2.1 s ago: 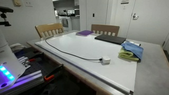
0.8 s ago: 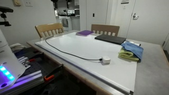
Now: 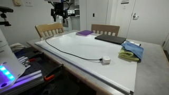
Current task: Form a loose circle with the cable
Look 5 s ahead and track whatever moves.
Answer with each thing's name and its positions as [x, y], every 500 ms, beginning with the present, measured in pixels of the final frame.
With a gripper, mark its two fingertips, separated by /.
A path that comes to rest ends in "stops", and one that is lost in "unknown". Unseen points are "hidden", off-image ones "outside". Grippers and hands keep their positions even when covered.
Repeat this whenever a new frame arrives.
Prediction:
gripper: [64, 23]/[56, 22] [61, 26]/[53, 25] [61, 26]/[53, 24] [58, 28]/[50, 27] [57, 30]/[49, 29] [56, 33]/[49, 32] [55, 33]/[48, 33] [54, 35]/[47, 34] [53, 36]/[47, 36] [54, 37]/[48, 37] [53, 37]/[50, 37]

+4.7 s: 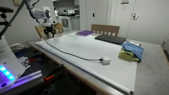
black cable: [66, 53] [66, 53] [66, 52] [67, 52] [66, 51] [65, 51] [65, 51] [65, 51] [67, 51] [69, 50] [70, 51]
gripper: [53, 37]/[48, 37] [53, 37]/[52, 37] [55, 37]/[55, 37] [58, 33]/[57, 33] [60, 32]/[60, 32] [63, 33]/[63, 33] [65, 33]/[65, 33] [65, 33]/[65, 33] [71, 33]/[71, 33] [75, 34]/[75, 34] [79, 35]/[79, 35]

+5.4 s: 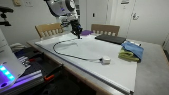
gripper: [79, 38]/[79, 38] [75, 44]/[75, 43] [74, 43]/[79, 43] [75, 39]/[84, 36] [78, 37]/[86, 34] [80, 37]/[87, 34] [88, 39]/[91, 36] [100, 41]/[101, 38] [104, 48]/[103, 45] [103, 56]/[103, 51] [103, 58]/[101, 52]

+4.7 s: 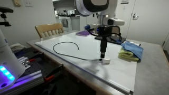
black cable: [71, 52] [71, 52] [71, 52] [71, 52] [71, 52] [71, 52] [71, 51] [70, 51] [68, 50] [68, 49] [68, 47]
white power adapter: [106, 60] [106, 60] [106, 60] [106, 60] [106, 59] [107, 59] [106, 58] [102, 54] [99, 51] [96, 48] [92, 41]
gripper: [103, 57]/[103, 52] [103, 58]/[101, 52] [103, 56]/[100, 50] [106, 57]/[100, 51] [108, 63]/[102, 55] [107, 66]/[102, 59] [107, 61]/[104, 57] [100, 53]/[97, 50] [99, 52]/[96, 50] [99, 49]/[94, 48] [94, 41]/[89, 41]

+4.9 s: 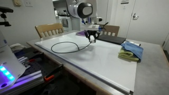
white power adapter: [92, 41] [91, 40] [88, 39] [85, 38] [83, 37] [81, 36] [77, 35] [70, 37] [68, 40] [70, 40] [69, 41]
gripper: [95, 42]/[90, 42] [94, 41]/[89, 41] [91, 40]/[87, 40] [86, 38]/[81, 38] [86, 38]/[81, 39] [83, 35]/[79, 36] [79, 35]/[77, 37] [71, 37]/[70, 39] [69, 40]/[68, 41] [70, 40]/[70, 41] [69, 41]/[69, 43]

